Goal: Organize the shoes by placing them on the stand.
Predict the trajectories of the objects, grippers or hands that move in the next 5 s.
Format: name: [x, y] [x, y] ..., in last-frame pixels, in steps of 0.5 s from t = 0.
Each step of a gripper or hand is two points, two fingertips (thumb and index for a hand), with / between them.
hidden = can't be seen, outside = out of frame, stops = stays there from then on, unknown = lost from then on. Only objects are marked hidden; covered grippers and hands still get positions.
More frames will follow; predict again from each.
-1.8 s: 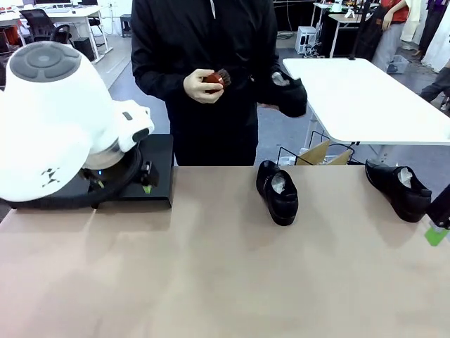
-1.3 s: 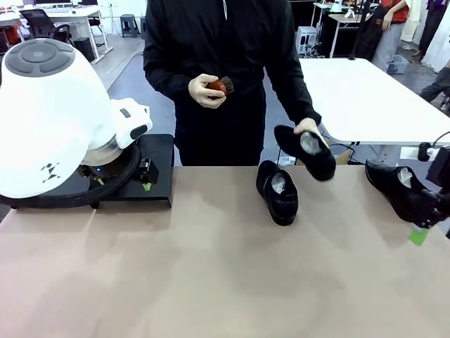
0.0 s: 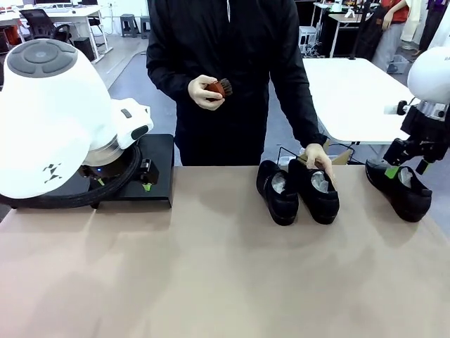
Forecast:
black leather shoe: [399, 190] [399, 190] [399, 190] [399, 190] [398, 190] [398, 190] [399, 189] [414, 174] [427, 156] [415, 156] [386, 162]
brown wooden shoe brush: [219, 89] [202, 86] [188, 91] [190, 96] [198, 90] [206, 85] stops
hand on the left: [217, 80]/[221, 96] [199, 76]/[204, 94] [185, 81]/[190, 98] [186, 86]/[192, 103] [195, 80]/[200, 97] [203, 75]/[207, 92] stops
hand on the right: [309, 168]/[333, 181] [273, 154]/[278, 157] [252, 159]/[254, 163] [250, 161]/[252, 164] [256, 160]/[259, 164] [262, 159]/[265, 163] stops
robot's right gripper: [418, 173]/[390, 175] [419, 178]/[391, 181] [410, 182]/[383, 184] [401, 183]/[374, 183] [397, 187]/[373, 187] [393, 192]/[382, 193] [392, 194]/[391, 194] [405, 179]/[403, 179] [438, 163]/[436, 163] [416, 165]/[414, 165] [361, 169]/[359, 169]

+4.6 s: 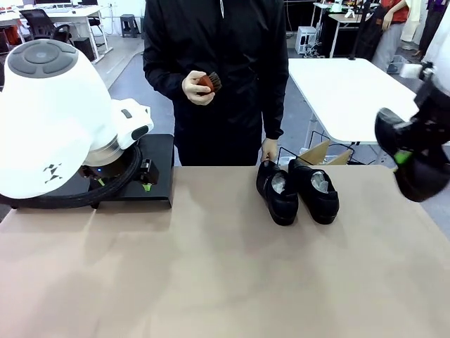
black leather shoe: [412, 156] [380, 163] [309, 176] [269, 209] [266, 231] [263, 252] [261, 274] stops
robot's right gripper: [401, 160]/[399, 160] [365, 168]/[363, 168] [302, 184]/[300, 185] [254, 224]/[252, 224] [250, 257]/[248, 257] [249, 275]/[247, 275] [258, 283]/[244, 283] [266, 277]/[233, 277] [270, 276]/[228, 276] [270, 276]/[229, 275] [285, 269]/[242, 270]

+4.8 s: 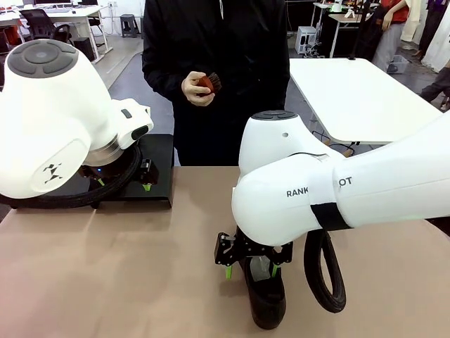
black leather shoe: [261, 274] [261, 274] [261, 274] [261, 274] [261, 274] [261, 274] [261, 274] [261, 274] [261, 274] [256, 263] [247, 244]
robot's left gripper: [148, 185]/[109, 180] [147, 185]/[109, 180] [149, 186]/[110, 181] [191, 215]/[150, 219] [209, 229]/[167, 232] [247, 255]/[204, 262] [261, 268]/[218, 272] [263, 281]/[221, 284] [262, 284]/[232, 284] [251, 284]/[243, 284] [249, 284]/[247, 284]
robot's right gripper: [271, 276]/[230, 275] [340, 252]/[291, 249] [444, 258]/[386, 241] outside/[393, 242] stops

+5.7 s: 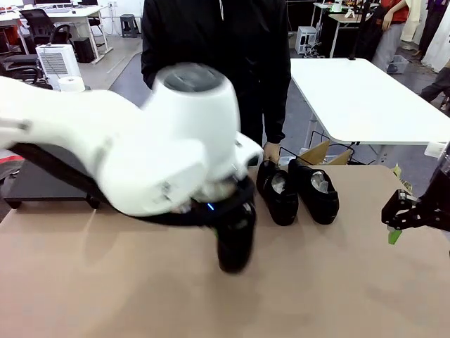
black leather shoe: [234, 217] [171, 166] [162, 164] [157, 144] [156, 148] [155, 153] [153, 156] stops
robot's left gripper: [222, 230]/[220, 230] [160, 178]/[158, 178] [151, 176]/[149, 176] [145, 154]/[143, 154] [143, 159]/[141, 159] [143, 164]/[142, 164] [141, 165]/[140, 165] [142, 166]/[137, 166] [148, 157]/[126, 157] [152, 154]/[124, 153] [152, 155]/[124, 155]

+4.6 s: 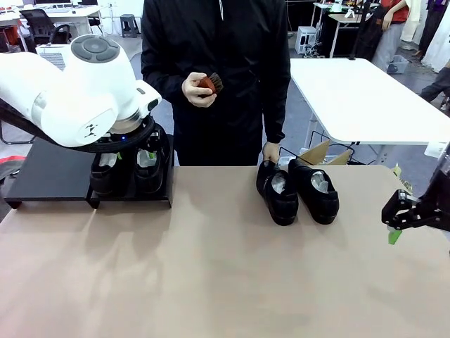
robot's left gripper: [152, 155]/[124, 154] [152, 155]/[124, 155] [150, 150]/[122, 149] [155, 113]/[122, 110] [190, 184]/[162, 178] [176, 179]/[149, 171] [180, 179]/[152, 171] [163, 178]/[134, 172] [167, 178]/[138, 171] stops
robot's right gripper: outside/[394, 241] outside/[394, 241] outside/[394, 241] outside/[394, 241] [435, 244]/[382, 229] [426, 232]/[376, 219] [400, 212]/[354, 203] [350, 178]/[314, 175] [338, 184]/[304, 184] [313, 183]/[284, 185] [309, 177]/[280, 178]

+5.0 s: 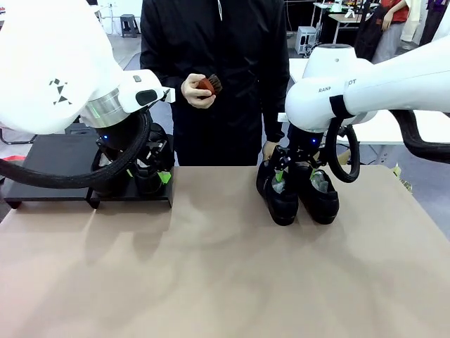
black leather shoe: [278, 192] [278, 192] [277, 192] [276, 192] [275, 193] [272, 191] [269, 187] [250, 194] [235, 239] [233, 253] [232, 267]
robot's right gripper: [309, 177]/[280, 178] [302, 180]/[282, 180] [298, 193]/[279, 193] [296, 195]/[285, 195] [291, 196]/[290, 196] [288, 192]/[287, 192] [285, 188]/[284, 188] [266, 199]/[264, 199] [250, 248]/[248, 248] [250, 269]/[248, 269] [251, 280]/[249, 280]

